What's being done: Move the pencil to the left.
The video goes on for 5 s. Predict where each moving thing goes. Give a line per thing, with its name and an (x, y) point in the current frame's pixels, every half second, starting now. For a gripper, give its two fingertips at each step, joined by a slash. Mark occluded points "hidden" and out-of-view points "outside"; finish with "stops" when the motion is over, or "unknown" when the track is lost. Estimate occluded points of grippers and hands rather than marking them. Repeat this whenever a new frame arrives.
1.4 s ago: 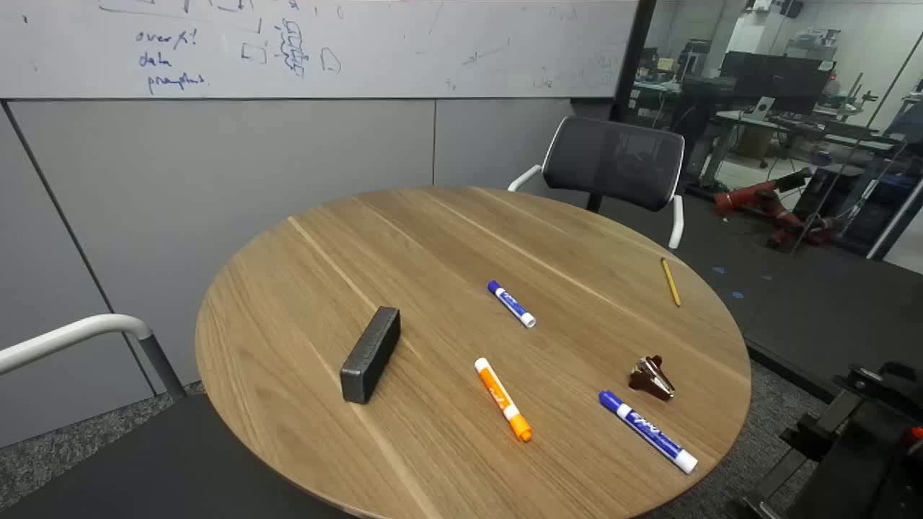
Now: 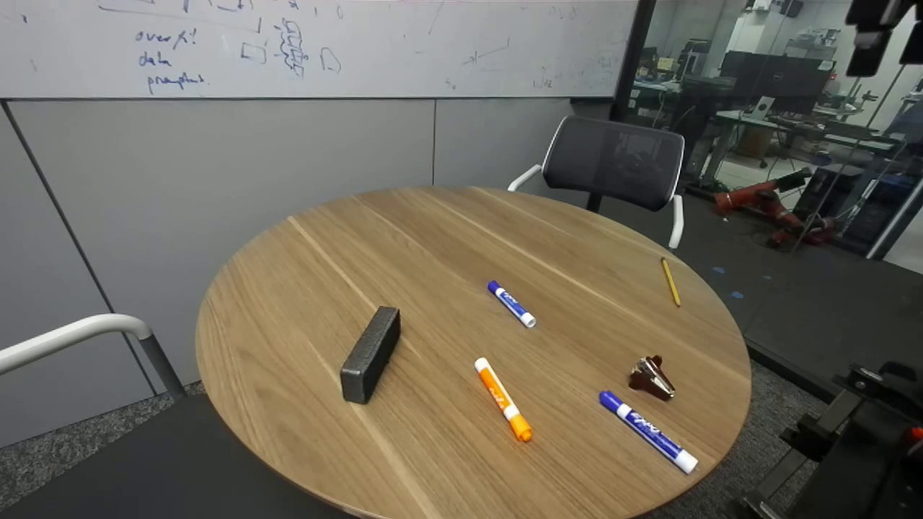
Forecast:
yellow pencil: (671, 281) (671, 281) (671, 281) (671, 281) (671, 281) (671, 281) (669, 273) (652, 265) (606, 273) (560, 281) (567, 289)
gripper: (915, 62)/(865, 75) (813, 162)/(762, 176) (751, 246)/(702, 253) (717, 264)/(671, 268) (701, 276)/(656, 277) (683, 280)/(655, 279) (671, 278)/(669, 277) (644, 247)/(644, 247) (576, 240)/(576, 240) (546, 275)/(546, 275) (559, 284)/(559, 284)

